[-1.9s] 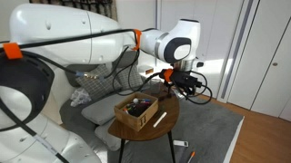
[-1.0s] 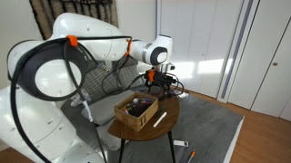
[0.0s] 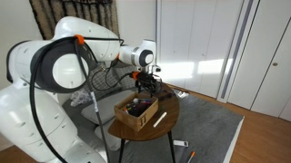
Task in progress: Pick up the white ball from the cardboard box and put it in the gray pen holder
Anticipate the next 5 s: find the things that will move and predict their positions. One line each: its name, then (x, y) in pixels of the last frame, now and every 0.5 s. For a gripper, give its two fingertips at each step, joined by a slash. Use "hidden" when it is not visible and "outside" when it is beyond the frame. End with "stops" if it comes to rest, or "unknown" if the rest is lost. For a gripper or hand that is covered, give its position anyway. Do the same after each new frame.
gripper: (152, 97)/(141, 93) (149, 101)/(139, 97) (148, 102)/(138, 98) (145, 99)/(136, 96) (142, 101)/(134, 98) (143, 102)/(136, 99) (142, 101)/(135, 97) (141, 101)/(133, 96) (135, 103)/(127, 96) (134, 106)/(129, 98) (141, 106)/(139, 98)

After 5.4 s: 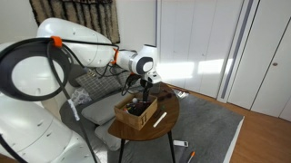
gripper: (145, 105)/(147, 97) (138, 99)/(139, 92) (137, 105)/(140, 99) (133, 103)/(137, 98) (134, 102)/(138, 95) (133, 101)/(136, 95) (130, 97)/(133, 90) (128, 100)/(132, 92) (133, 99)/(135, 91) (133, 100)/(135, 93) (133, 101)/(134, 94)

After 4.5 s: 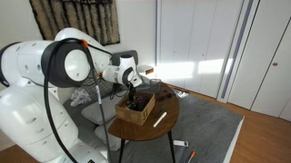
white ball: (133, 98) (132, 98) (132, 98) (132, 97) (131, 97) (131, 97) (131, 95) (141, 90) (146, 86) (149, 83) (153, 80)
gripper: (133, 100)/(135, 93) (133, 101)/(134, 94) (133, 99)/(134, 92) (131, 98)/(132, 92) (130, 99)/(131, 95) (130, 98)/(130, 95) (129, 97)/(130, 94) (140, 90)/(140, 87) (145, 87)/(144, 84) (155, 80)/(153, 77) (159, 80)/(157, 77)

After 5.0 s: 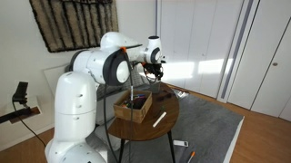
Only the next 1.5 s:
white ball: (153, 80) (153, 84) (154, 88) (155, 91)
gripper: (159, 80)/(157, 77) (156, 80)/(153, 78) (157, 78)/(151, 74) unknown

